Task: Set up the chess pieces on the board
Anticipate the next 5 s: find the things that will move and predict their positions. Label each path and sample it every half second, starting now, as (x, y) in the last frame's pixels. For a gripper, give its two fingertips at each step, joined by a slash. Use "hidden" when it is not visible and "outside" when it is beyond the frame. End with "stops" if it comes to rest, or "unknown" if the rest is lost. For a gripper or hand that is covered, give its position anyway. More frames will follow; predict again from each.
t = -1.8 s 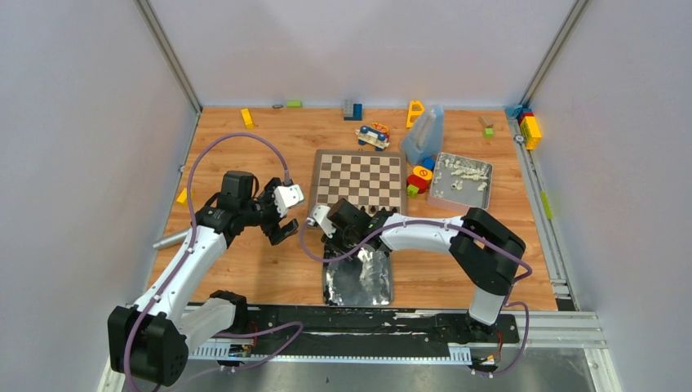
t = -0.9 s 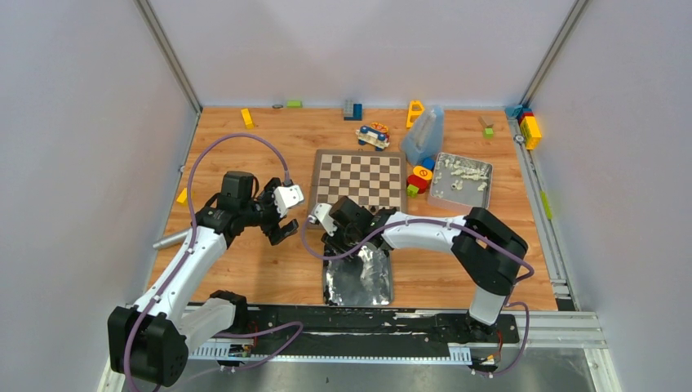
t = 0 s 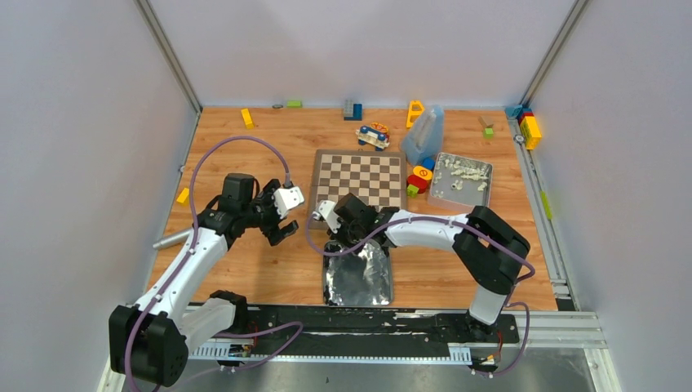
robot's right gripper: (344, 248)/(345, 247) (339, 253)/(342, 247) (337, 264)/(339, 258) (334, 258)/(336, 252) (332, 252)/(334, 246) (329, 251)/(330, 245) (329, 253)/(331, 248) (332, 251)/(333, 248) (337, 243)/(338, 241) (339, 262)/(340, 257) (335, 260)/(337, 255)

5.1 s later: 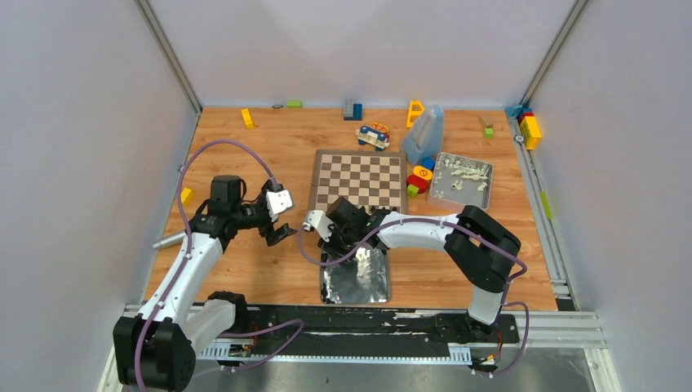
black chess piece: hidden hidden hidden hidden (339, 239) (340, 230) (340, 229) (342, 224) (349, 209) (353, 199) (353, 198)
robot's left gripper: (287, 202)/(296, 231) (287, 203)/(296, 232) (286, 204)/(295, 232) (287, 205)/(295, 233) (315, 208)/(315, 239) (339, 218)/(332, 244) (342, 223)/(338, 239) (342, 226)/(341, 232) (344, 206)/(344, 211) (349, 197)/(350, 201) (349, 195)/(351, 200)
robot's right gripper: (335, 259)/(337, 254) (335, 256)/(338, 249) (332, 252)/(333, 249) (338, 241)/(339, 238) (344, 243)/(344, 240) (345, 235)/(345, 233) (346, 234)/(346, 231) (346, 233)/(347, 230) (360, 204)/(365, 195) (355, 195)/(359, 191) (353, 195)/(355, 193)

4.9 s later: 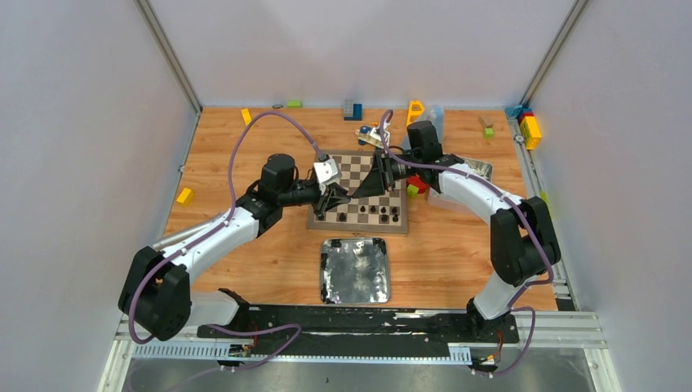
black chess piece: (353, 198) (353, 198) (354, 196) (361, 198) (360, 211) (362, 214) stops
robot's left gripper: (349, 195)/(351, 199) (349, 195)/(351, 199) (339, 188)/(348, 212) (286, 171)/(306, 195) (257, 172)/(283, 190) stops
robot's right gripper: (354, 195)/(355, 192) (353, 196)/(354, 195) (356, 194)/(357, 193) (369, 186)/(370, 185) (365, 208)/(366, 206) (366, 213)/(366, 211) (368, 213)/(368, 210) (366, 213)/(367, 211) (367, 216)/(367, 214) (366, 216)/(367, 214) (363, 219)/(366, 208)

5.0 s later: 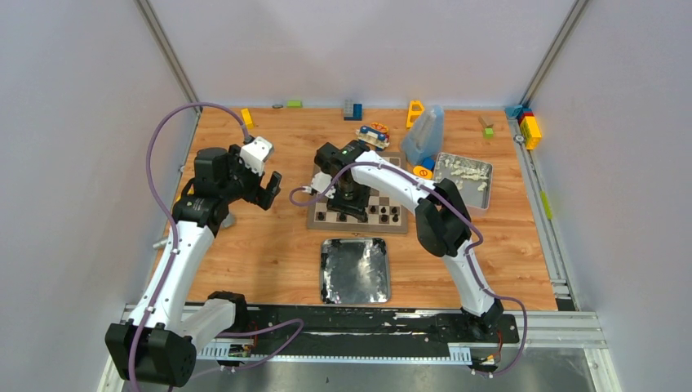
robot's left gripper: (253, 171)/(279, 188) (254, 177)/(279, 195) (254, 184)/(278, 203) stops
robot's right gripper: (363, 219)/(366, 208) (360, 226)/(365, 211) (373, 250)/(378, 238) (376, 250)/(381, 239) (377, 251)/(381, 242) (378, 255)/(381, 247) (379, 258)/(381, 251) (372, 265)/(373, 258) (369, 269)/(373, 252) (376, 271)/(379, 259) (377, 271)/(379, 261)

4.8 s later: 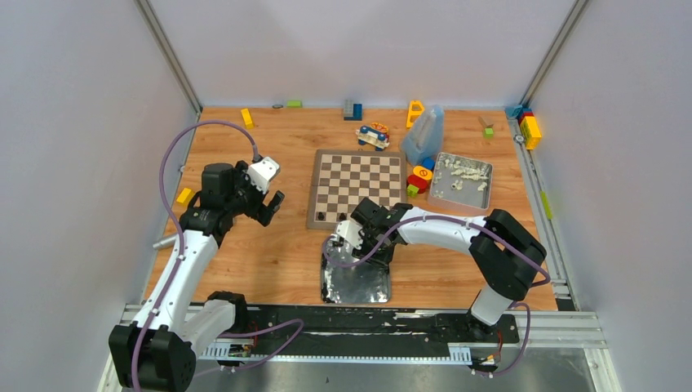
robot's left gripper: (254, 186)/(278, 206) (254, 187)/(278, 207) (255, 187)/(278, 207) (261, 188)/(282, 209) (271, 189)/(289, 212) (316, 196)/(321, 224) (354, 215)/(348, 236) (357, 226)/(353, 236) (356, 227)/(354, 230) (357, 225)/(356, 228) (373, 201)/(372, 204)
robot's right gripper: (377, 268)/(378, 262) (380, 271)/(383, 259) (382, 268)/(383, 261) (379, 257)/(380, 256) (375, 252)/(375, 251) (352, 221)/(353, 220) (350, 221)/(350, 221) (349, 222)/(350, 222) (350, 222)/(350, 222) (352, 218)/(357, 215) (392, 185)/(399, 184)

